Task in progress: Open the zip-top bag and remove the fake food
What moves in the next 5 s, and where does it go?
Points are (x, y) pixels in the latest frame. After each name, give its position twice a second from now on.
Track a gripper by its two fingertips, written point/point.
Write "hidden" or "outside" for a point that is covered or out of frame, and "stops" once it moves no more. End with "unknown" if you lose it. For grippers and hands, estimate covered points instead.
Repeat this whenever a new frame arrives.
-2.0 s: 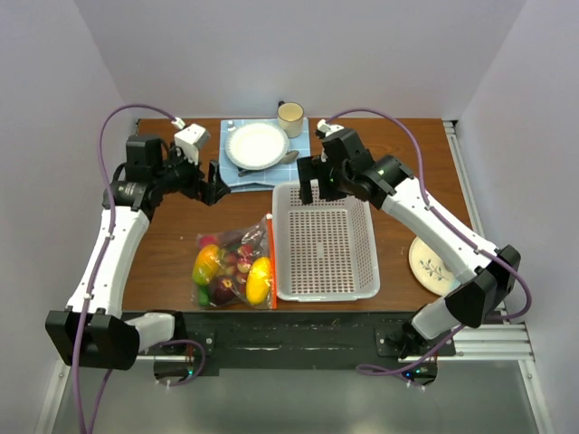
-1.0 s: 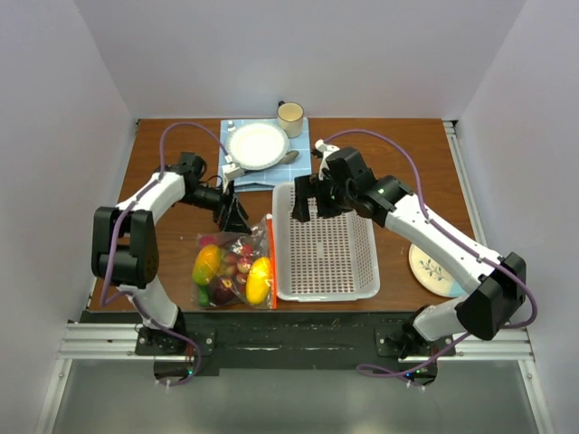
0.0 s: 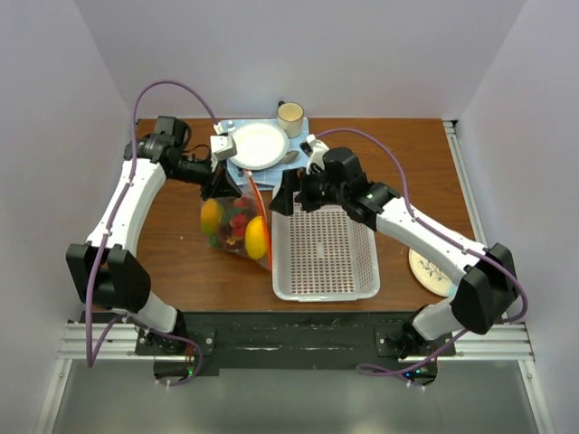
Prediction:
clear zip-top bag with orange zipper: (237, 222) (231, 231) (233, 233) (232, 234) (233, 232) (235, 231) (240, 229) (240, 228) (238, 225) (225, 221) (223, 222)
bunch of red lychees: (237, 223) (232, 233) (232, 237) (232, 239) (232, 239) (232, 238) (236, 233) (235, 231) (235, 229) (228, 227) (226, 229)
yellow mango: (256, 238) (248, 249) (252, 250) (251, 251) (252, 250) (255, 250) (257, 246) (257, 244) (257, 240) (252, 231) (250, 233)
orange-green papaya: (211, 218) (206, 224) (206, 230) (205, 231) (205, 232) (210, 232) (217, 232) (216, 232) (215, 231) (202, 230) (200, 232)
dark purple passion fruit: hidden hidden hidden hidden hidden (225, 207) (229, 209) (228, 206) (224, 203) (207, 200) (205, 201)
bright red apple: hidden hidden hidden hidden hidden (210, 208) (217, 211) (214, 209) (210, 207) (189, 205) (187, 207)
dark red apple: (232, 241) (226, 250) (226, 255) (224, 257) (225, 257) (230, 258) (238, 254) (238, 253) (238, 250) (231, 243) (229, 245)
green chili pepper: (215, 238) (209, 244) (209, 251) (207, 253) (208, 254) (214, 256) (226, 256) (226, 255) (225, 253) (216, 246) (214, 248)
robot's left gripper: (242, 193)/(242, 193) (238, 203)/(238, 203) (238, 202)/(238, 202) (239, 202)/(239, 202) (230, 182)/(239, 207) (245, 165)/(248, 189) (246, 174)/(244, 195) (247, 172)/(245, 193) (236, 183)/(236, 183) (220, 181)/(220, 181) (219, 183)/(219, 183)
robot's right gripper: (270, 206)/(294, 199) (249, 189)/(265, 182) (250, 203)/(260, 199) (250, 205)/(250, 205) (258, 201)/(258, 201) (255, 201)/(255, 201) (254, 196)/(254, 196) (247, 197)/(247, 197) (250, 191)/(250, 191) (229, 195)/(250, 181) (229, 185)/(252, 169)

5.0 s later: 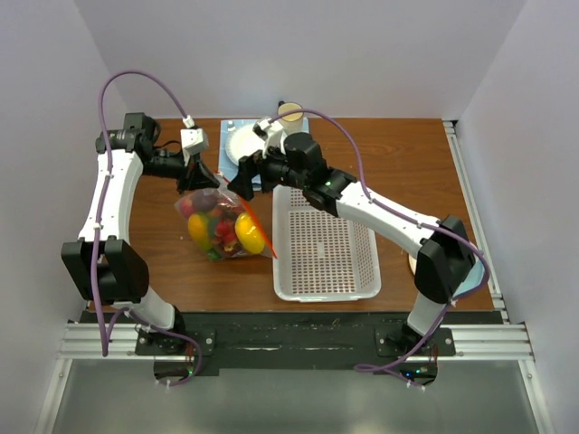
clear zip-top bag with orange zipper: (223, 222) (227, 227) (227, 227) (227, 227) (227, 227) (229, 225) (230, 205) (219, 205) (216, 208) (223, 212) (222, 211)
bunch of red lychees: (226, 229) (228, 235) (228, 234) (228, 234) (228, 234) (231, 232) (225, 207) (216, 209) (222, 211) stops
yellow mango: (250, 232) (251, 245) (251, 243) (252, 243) (252, 243) (254, 241) (243, 222) (237, 224) (244, 223) (238, 235) (237, 232)
orange-green papaya: (200, 231) (204, 233) (204, 233) (204, 233) (204, 233) (206, 229) (209, 194) (198, 200) (197, 209) (200, 207) (199, 204)
dark purple passion fruit: (204, 201) (214, 204) (214, 204) (214, 204) (214, 204) (217, 201) hidden hidden hidden hidden hidden
bright red apple: (186, 207) (197, 207) (197, 207) (197, 207) (197, 207) (199, 203) (209, 179) (196, 181) (177, 186) hidden hidden
dark red apple: (229, 245) (229, 252) (229, 251) (229, 251) (229, 251) (232, 249) (229, 224) (218, 225) (220, 220) hidden hidden
green chili pepper: (214, 248) (214, 253) (214, 253) (214, 253) (214, 253) (216, 249) hidden hidden (210, 218) stops
robot's left gripper: (219, 183)/(219, 183) (228, 190)/(228, 190) (228, 190)/(228, 190) (228, 190)/(228, 190) (229, 189)/(229, 189) (232, 188)/(232, 188) (226, 166)/(226, 166) (218, 164)/(218, 164) (220, 194)/(220, 194) (220, 194)/(220, 194) (220, 186)/(220, 186)
robot's right gripper: (229, 186)/(251, 169) (235, 174)/(241, 169) (227, 181)/(240, 167) (227, 183)/(236, 174) (227, 183)/(229, 181) (240, 193)/(242, 191) (247, 224)/(248, 223) (244, 263)/(250, 256) (245, 228)/(269, 207) (245, 208)/(263, 193) (238, 218)/(255, 204)

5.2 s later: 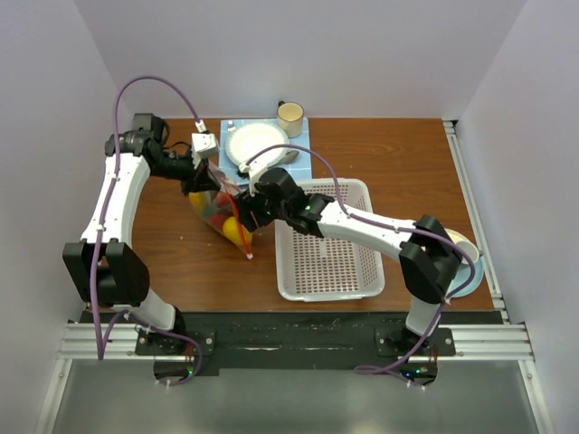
clear zip-top bag with orange zipper: (222, 211) (221, 208) (220, 204) (218, 203) (218, 200) (215, 209) (214, 212) (214, 213) (214, 215) (226, 222) (242, 225)
bunch of red lychees: (221, 211) (223, 204) (224, 195) (224, 194) (224, 196) (220, 211) (221, 215) (223, 216) (220, 218) (222, 209) (255, 197)
yellow mango: (237, 231) (235, 224) (220, 224) (213, 220) (208, 215) (200, 221) (201, 224) (203, 225) (201, 226) (209, 230) (234, 229)
orange-green papaya: (199, 203) (199, 203) (206, 203) (207, 197) (209, 186) (213, 192) (214, 195) (212, 197) (210, 200) (235, 221) (248, 234)
dark red apple: hidden hidden hidden hidden hidden hidden hidden hidden hidden (233, 254) (244, 254)
green chili pepper: (209, 212) (210, 212) hidden hidden hidden hidden hidden hidden hidden hidden (244, 258)
robot's left gripper: (220, 186)/(220, 186) (216, 170)/(222, 190) (209, 183)/(225, 202) (213, 188)/(218, 192) (204, 176)/(204, 176) (213, 183)/(213, 183) (216, 184)/(216, 184) (216, 188)/(216, 188) (214, 191)/(214, 191) (217, 187)/(217, 187) (219, 189)/(219, 189)
robot's right gripper: (239, 219)/(255, 207) (240, 203)/(240, 203) (232, 203)/(232, 203) (228, 203)/(228, 203) (249, 205)/(249, 205) (236, 198)/(255, 186) (204, 224)/(220, 210) (213, 217)/(236, 201) (209, 202)/(215, 198) (228, 200)/(228, 200) (270, 182)/(271, 182)

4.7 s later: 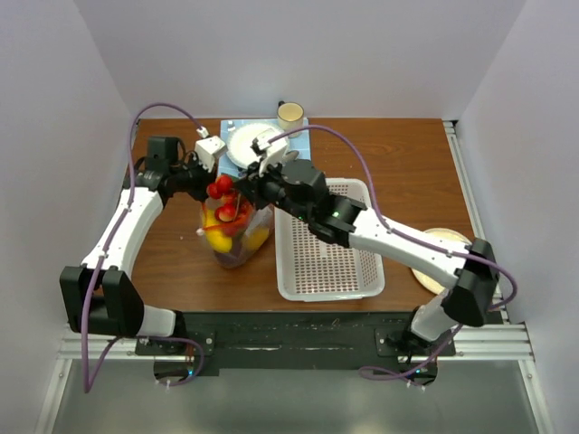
clear zip-top bag with orange zipper: (235, 228) (249, 223) (246, 223) (238, 220) (223, 215) (190, 210) (202, 227) (205, 234) (206, 240) (211, 241) (216, 242)
bunch of red lychees: (227, 203) (280, 192) (296, 203) (296, 187) (298, 182) (316, 231) (330, 258) (334, 265) stops
yellow mango: (217, 233) (249, 226) (249, 224) (240, 225) (225, 223) (189, 213) (203, 229) (208, 234) (207, 236) (210, 239) (218, 241)
orange-green papaya: (255, 238) (243, 232) (241, 230) (235, 223) (224, 213) (192, 195) (194, 215) (193, 221) (194, 222) (199, 220) (215, 221)
dark purple passion fruit: hidden (261, 210) (259, 206) (253, 204) (241, 201) (211, 196) (223, 213) hidden hidden hidden hidden
small orange-yellow fruit: hidden (267, 237) (266, 235) (257, 234) (241, 230) (201, 213) (215, 224) hidden (187, 242) hidden hidden
dark red apple: (233, 254) (255, 253) (253, 251) (245, 250) (227, 244) (176, 224) (187, 242) (187, 247) (190, 251) (193, 251) (199, 253)
green chili pepper: hidden (244, 258) (241, 255) (234, 254) (229, 253) hidden hidden hidden (178, 236) (180, 238) (191, 241)
robot's left gripper: (220, 188)/(220, 188) (226, 189)/(226, 189) (223, 190)/(223, 190) (218, 190)/(218, 191) (205, 177)/(205, 177) (196, 192)/(196, 192) (206, 196)/(220, 210) (206, 183)/(221, 199) (132, 156)/(159, 167) (172, 210)/(187, 215) (203, 223)/(212, 230)
robot's right gripper: (236, 182)/(237, 182) (310, 183)/(311, 182) (322, 190)/(323, 190) (311, 111)/(312, 111) (320, 158)/(321, 158) (323, 202)/(324, 202) (295, 193)/(325, 185) (236, 227)/(238, 225) (214, 236)/(225, 224) (221, 259)/(241, 237) (218, 265)/(238, 242)

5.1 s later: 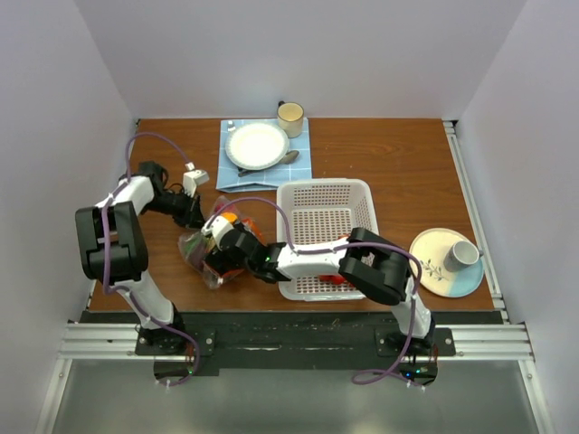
clear zip-top bag with orange zipper: (217, 242) (199, 235) (206, 237) (203, 237) (195, 235) (196, 236) (194, 229) (193, 216) (207, 219) (215, 219) (202, 235)
yellow mango: (220, 242) (233, 228) (300, 222) (314, 222) stops
orange-green papaya: (220, 222) (203, 220) (220, 241) (223, 245) (218, 242) (217, 241) (221, 234) (250, 226) (301, 231) (332, 227) (338, 226)
dark purple passion fruit: hidden (220, 217) (222, 217) (220, 215) (214, 213) hidden hidden (225, 206) (234, 214) (249, 220) (237, 226)
small orange-yellow fruit: hidden (191, 225) (197, 227) (196, 227) (191, 226) (193, 227) (197, 221) (202, 213) (211, 219) (226, 221) (217, 227)
bright red apple: hidden (195, 200) (197, 204) (196, 206) (191, 205) (196, 206) (202, 200) (207, 191) (214, 196) (229, 200) (210, 210)
dark red apple: (201, 253) (184, 247) (188, 251) (186, 252) (179, 250) (182, 250) (184, 242) (191, 234) (205, 242) (219, 244) (218, 252)
green chili pepper: (194, 241) (169, 232) (172, 237) (172, 240) (166, 239) (168, 239) (171, 229) (176, 216) (189, 222) (205, 225) (198, 244)
robot's left gripper: (208, 227)/(208, 227) (177, 208)/(177, 208) (176, 210)/(176, 210) (177, 216)/(177, 216) (170, 217)/(170, 217) (179, 222)/(179, 222) (182, 222)/(182, 222) (172, 173)/(172, 173) (190, 191)/(190, 191) (197, 186)/(197, 186) (180, 222)/(180, 222)
robot's right gripper: (219, 264)/(238, 242) (228, 245)/(247, 226) (304, 211)/(327, 203) (276, 233)/(303, 214) (248, 257)/(267, 238) (222, 262)/(243, 239) (222, 255)/(236, 243) (234, 234)/(248, 223) (303, 233)/(318, 224) (299, 233)/(329, 218) (252, 251)/(278, 229)

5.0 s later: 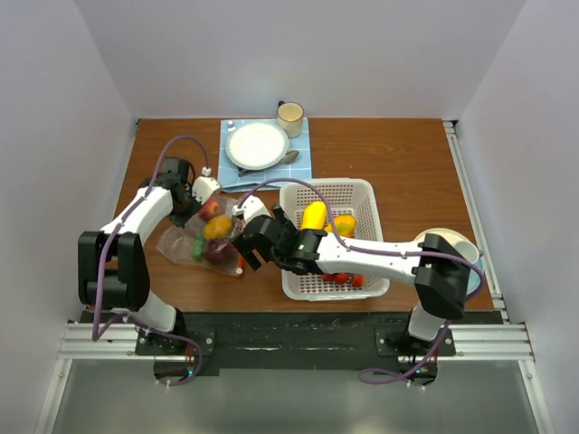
dark purple passion fruit: (237, 226) hidden hidden hidden (248, 244) hidden (301, 254) hidden hidden hidden hidden
small orange-yellow fruit: (217, 227) (208, 224) (208, 222) (210, 226) (214, 230) (218, 226) (223, 232) (216, 229) hidden hidden (244, 230)
bright red apple: (210, 210) (212, 206) (211, 206) (214, 210) (218, 211) (223, 206) (224, 211) (221, 210) hidden hidden (218, 204)
dark red apple: (219, 252) (209, 248) (207, 246) (202, 251) (203, 253) (202, 246) (209, 255) (205, 250) (200, 252) (194, 253) (195, 244)
green chili pepper: (199, 244) (190, 241) (187, 239) (188, 238) (192, 239) (194, 232) (198, 241) (192, 240) (197, 238) (203, 236) (201, 229)
robot's left gripper: (180, 222)/(180, 222) (175, 225)/(175, 225) (177, 221)/(177, 221) (184, 219)/(184, 219) (186, 220)/(186, 220) (188, 187)/(188, 187) (188, 224)/(188, 224) (184, 223)/(184, 223) (184, 221)/(184, 221) (206, 227)/(206, 227) (191, 219)/(191, 219)
robot's right gripper: (252, 250)/(278, 229) (243, 253)/(265, 231) (227, 233)/(248, 213) (220, 248)/(239, 227) (237, 246)/(249, 233) (298, 219)/(317, 211) (263, 245)/(289, 224) (242, 254)/(259, 236) (223, 244)/(242, 225) (215, 251)/(233, 230) (234, 248)/(250, 233)

